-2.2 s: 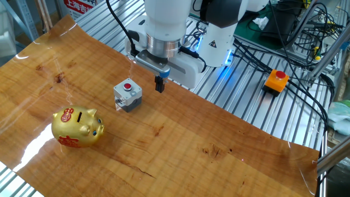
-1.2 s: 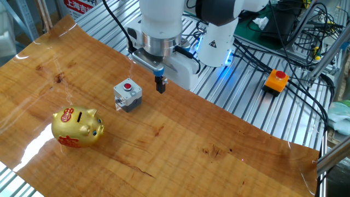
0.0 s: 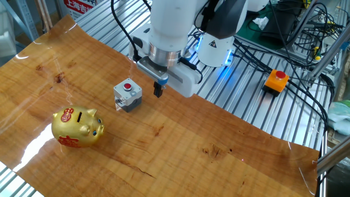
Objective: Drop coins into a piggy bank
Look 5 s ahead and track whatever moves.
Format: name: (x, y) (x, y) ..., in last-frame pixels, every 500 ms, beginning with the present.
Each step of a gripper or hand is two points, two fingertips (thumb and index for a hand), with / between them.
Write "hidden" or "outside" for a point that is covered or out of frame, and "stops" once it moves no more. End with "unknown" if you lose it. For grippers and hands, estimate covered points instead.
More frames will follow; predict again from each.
gripper: (157, 95)/(157, 95) (158, 95)/(158, 95) (158, 95)/(158, 95) (158, 95)/(158, 95) (158, 95)/(158, 95) (159, 96)/(159, 96) (160, 98)/(160, 98) (158, 101)/(158, 101) (156, 103)/(156, 103) (153, 105)/(153, 105) (152, 107)/(152, 107)

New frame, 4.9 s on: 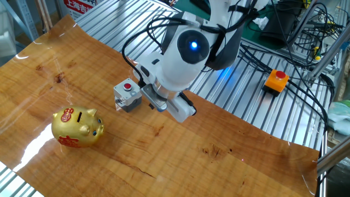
gripper: (152, 106)/(152, 106) (151, 108)/(151, 108) (147, 108)/(147, 108) (143, 108)/(143, 108) (143, 107)/(143, 107) (143, 108)/(143, 108) (144, 107)/(144, 107) (144, 106)/(144, 106) (144, 104)/(144, 104) (144, 102)/(144, 102) (144, 99)/(144, 99)

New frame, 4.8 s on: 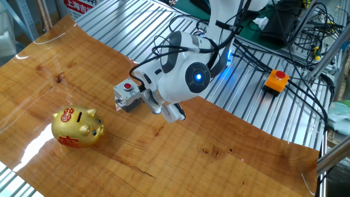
gripper: (144, 100)/(144, 100) (144, 99)/(144, 99) (143, 98)/(143, 98) (141, 97)/(141, 97) (141, 97)/(141, 97) (141, 97)/(141, 97) (141, 97)/(141, 97) (133, 88)/(147, 107) (131, 89)/(145, 107) stops

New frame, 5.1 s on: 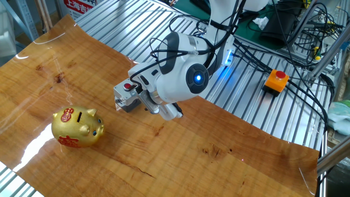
gripper: (131, 90)/(145, 108) (131, 90)/(145, 108) (131, 90)/(145, 108) (138, 99)/(138, 99) (138, 98)/(138, 98) (138, 98)/(138, 98) (138, 98)/(138, 98) (131, 90)/(145, 108) (132, 93)/(146, 111) stops

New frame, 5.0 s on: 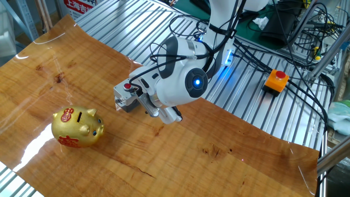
small silver coin: (133, 94) (133, 94) (133, 94) (133, 94) hidden hidden hidden hidden (141, 106) stops
gripper: (132, 93)/(146, 111) (132, 93)/(146, 111) (132, 94)/(146, 112) (132, 94)/(146, 112) (132, 94)/(146, 112) (132, 94)/(146, 112) (137, 103)/(138, 103) (138, 103)/(138, 103) (139, 98)/(139, 98) (139, 98)/(139, 98) (141, 100)/(141, 100)

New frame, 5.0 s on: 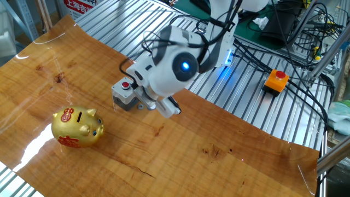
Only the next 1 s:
human hand: outside (225, 179)/(222, 171) (170, 122)/(168, 116)
gripper: (141, 100)/(141, 100) (144, 103)/(144, 103) (148, 104)/(148, 104)

